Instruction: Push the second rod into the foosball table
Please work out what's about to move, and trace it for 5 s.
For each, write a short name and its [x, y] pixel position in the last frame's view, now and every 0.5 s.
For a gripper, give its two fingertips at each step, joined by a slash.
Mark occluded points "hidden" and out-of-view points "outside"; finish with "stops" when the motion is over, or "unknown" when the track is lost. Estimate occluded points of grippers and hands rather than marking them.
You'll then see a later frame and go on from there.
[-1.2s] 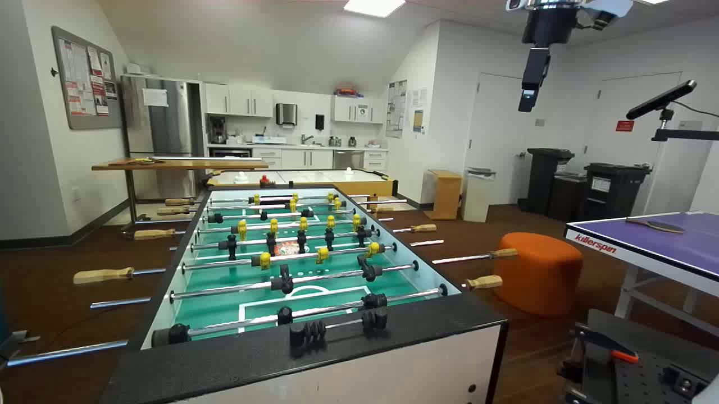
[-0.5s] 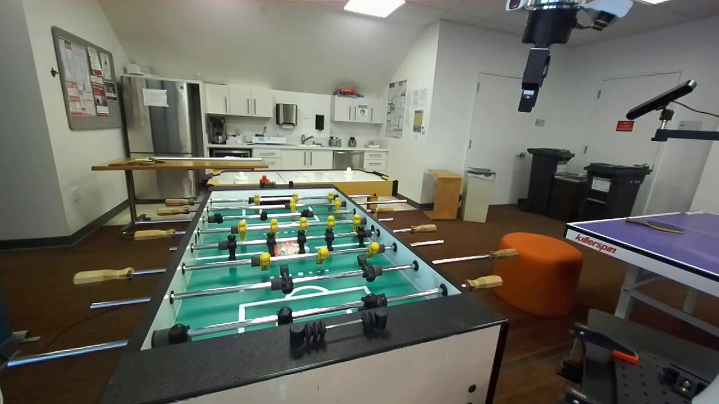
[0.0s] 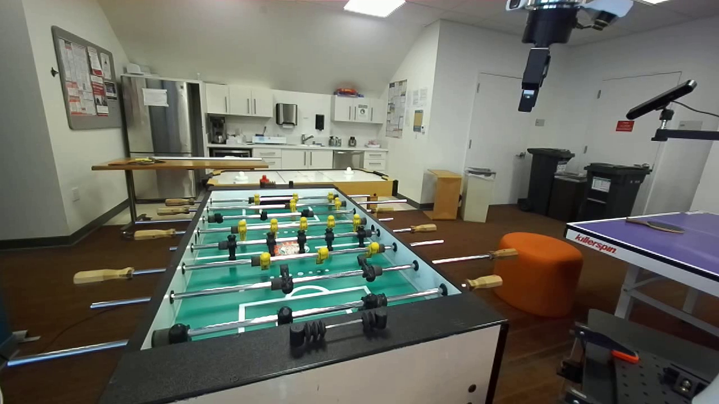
gripper: [528, 107]/[525, 112] [536, 115]/[528, 120] [547, 140]/[527, 142] [529, 160]/[501, 163] [526, 164]/[497, 167] [533, 182]/[502, 179] [527, 214]/[499, 208] [522, 237]/[500, 228] [521, 241]/[500, 232] [523, 254]/[502, 246] [519, 260]/[505, 253]

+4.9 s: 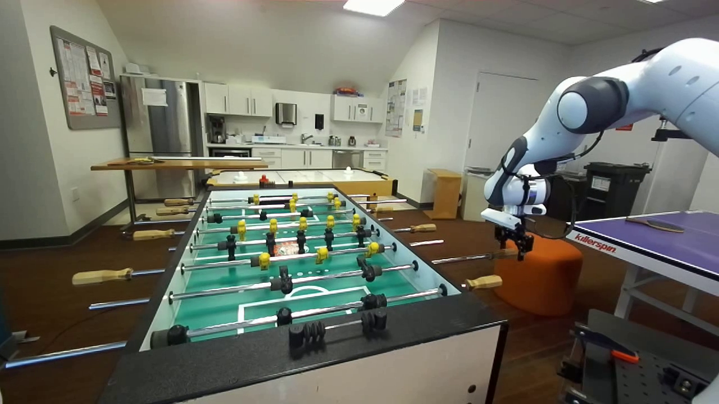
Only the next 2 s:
foosball rod with two black players and wooden handle: [313, 278] [313, 278] [303, 280] [271, 284] [237, 288]
gripper: [522, 260]/[504, 252] [514, 258]/[505, 254] [509, 258]/[501, 254] [492, 261]/[484, 256] [463, 265]/[455, 260]

